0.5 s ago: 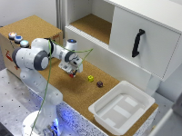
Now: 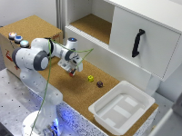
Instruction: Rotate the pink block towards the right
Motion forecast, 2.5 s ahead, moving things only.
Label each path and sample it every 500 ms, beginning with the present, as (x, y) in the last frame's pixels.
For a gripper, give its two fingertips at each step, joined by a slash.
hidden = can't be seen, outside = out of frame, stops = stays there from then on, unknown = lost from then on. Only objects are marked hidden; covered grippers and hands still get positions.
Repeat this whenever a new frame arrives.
pink block: (72, 74) (70, 69) (70, 70) (73, 71) (75, 72) (76, 73)
gripper: (74, 71)/(72, 69) (72, 66)/(70, 64) (71, 67)/(71, 65) (72, 68)/(74, 66) (74, 71)/(77, 69) (74, 69)/(79, 67)

